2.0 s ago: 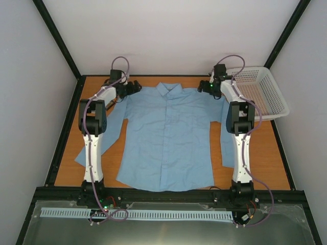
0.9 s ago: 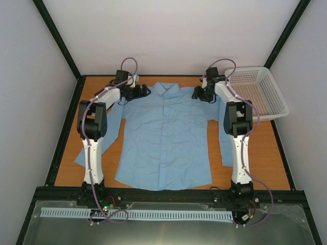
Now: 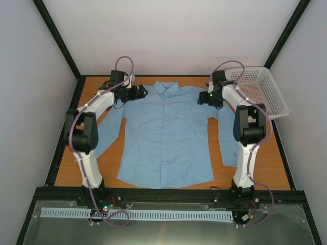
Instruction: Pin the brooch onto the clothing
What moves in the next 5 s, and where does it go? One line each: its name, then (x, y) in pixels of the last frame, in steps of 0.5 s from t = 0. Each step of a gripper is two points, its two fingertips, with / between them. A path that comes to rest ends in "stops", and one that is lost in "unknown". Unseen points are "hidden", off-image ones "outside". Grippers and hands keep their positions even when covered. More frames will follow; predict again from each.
robot's left gripper: (134, 97)/(148, 94) (140, 146)/(154, 143) (134, 148)/(149, 144) (99, 105)/(115, 96) (97, 104)/(106, 99) (99, 102)/(108, 98) (99, 103)/(108, 99) (100, 105)/(107, 102) (99, 105)/(109, 101) (100, 107)/(109, 103) (102, 106)/(107, 104)
robot's right gripper: (197, 103)/(209, 105) (186, 147)/(199, 149) (190, 147)/(204, 152) (188, 116)/(204, 116) (190, 127)/(206, 127) (193, 128)/(209, 127) stops

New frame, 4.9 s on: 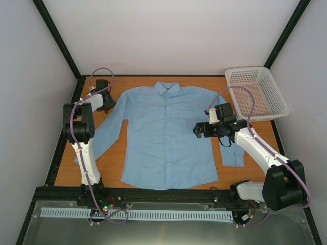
robot's left gripper: (102, 106)/(107, 104) (103, 106)/(107, 104) (103, 105)/(104, 105) (103, 99)/(104, 99) (140, 111)/(141, 110) (159, 123)/(160, 122) (156, 131)/(158, 132) (149, 119)/(166, 125) (149, 135)/(155, 133) (150, 135)/(155, 133) (151, 137)/(156, 135)
robot's right gripper: (194, 130)/(210, 129) (194, 130)/(210, 129) (194, 131)/(210, 130) (193, 131)/(209, 130) (182, 131)/(195, 126) (165, 137)/(174, 121) (192, 117)/(209, 112) (190, 127)/(205, 124) (165, 135)/(170, 136) (160, 136)/(162, 136) (159, 139)/(161, 140)

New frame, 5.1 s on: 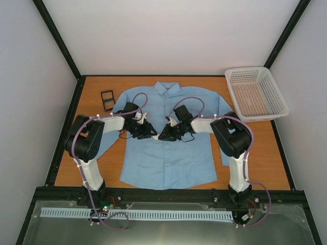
round brooch: (156, 137) (157, 136) (157, 133) (156, 119) (155, 107) (155, 105) (159, 104) (162, 118) (163, 120) (162, 116) (157, 104)
robot's left gripper: (151, 136)/(157, 134) (153, 136)/(157, 135) (155, 134)/(155, 134) (155, 121)/(155, 121) (153, 109)/(153, 109) (153, 107)/(153, 107) (150, 104)/(155, 110) (157, 109)/(159, 113) (160, 117)/(161, 119) (162, 117)/(162, 117) (153, 103)/(153, 103)
robot's right gripper: (159, 139)/(160, 139) (158, 138)/(160, 139) (158, 138)/(161, 139) (165, 128)/(171, 127) (157, 118)/(159, 115) (155, 109)/(156, 109) (160, 108)/(160, 108) (165, 121)/(165, 121) (165, 123)/(165, 123) (165, 122)/(166, 119) (162, 112)/(164, 109)

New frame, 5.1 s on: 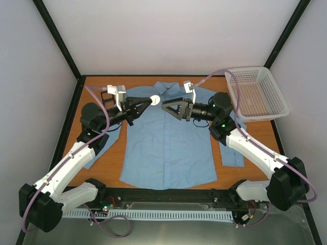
round brooch: (155, 100) (153, 98) (153, 97) (153, 96) (149, 93) (146, 90) (134, 88) (133, 90) (137, 92) (140, 93) (140, 92)
robot's left gripper: (151, 99)/(152, 100) (150, 97)/(150, 97) (150, 97)/(150, 97) (150, 96)/(150, 97) (150, 97)/(150, 97) (143, 91)/(143, 92) (131, 88)/(131, 88) (132, 89)/(132, 89) (134, 91)/(135, 91) (138, 92)/(139, 93) (138, 92)/(138, 92)
robot's right gripper: (162, 106)/(162, 104) (156, 98)/(155, 97) (154, 97)/(153, 96) (153, 98)/(151, 97) (152, 99)/(150, 98) (163, 112)/(168, 105) (158, 101)/(168, 94) (154, 101)/(161, 92) (158, 104)/(161, 101) (159, 102)/(159, 102) (157, 103)/(162, 97)

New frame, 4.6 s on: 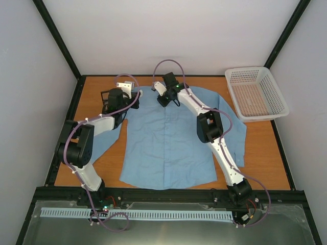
robot's left gripper: (139, 93)/(139, 93) (138, 91)/(139, 91) (138, 91)/(138, 92) (138, 93)/(138, 93) (137, 92)/(138, 92) (137, 91)/(138, 91) (138, 92)/(139, 92) (141, 93)/(141, 93) (145, 95)/(146, 95) (146, 97)/(146, 97) (152, 101)/(152, 101)

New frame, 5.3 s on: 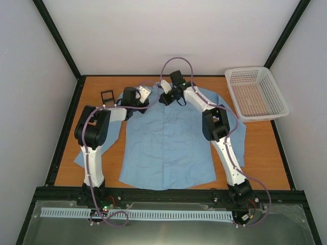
light blue shirt: (163, 135) (163, 135) (163, 135) (163, 135) (163, 135) (163, 135) (163, 135) (163, 135) (164, 138) (165, 143) (166, 145)
robot's left gripper: (147, 100)/(147, 100) (144, 98)/(144, 98) (142, 98)/(142, 98) (141, 96)/(142, 96) (134, 92)/(134, 93) (130, 90)/(131, 91) (131, 91)/(131, 91) (131, 90)/(132, 91) (126, 81)/(127, 81) stops
robot's right gripper: (159, 102)/(160, 101) (159, 110)/(164, 100) (158, 109)/(160, 104) (158, 103)/(158, 103) (157, 107)/(159, 98) (152, 109)/(155, 98) (154, 107)/(154, 107) (155, 108)/(156, 101) (154, 113)/(161, 102) (156, 122)/(163, 111) (152, 118)/(159, 109)

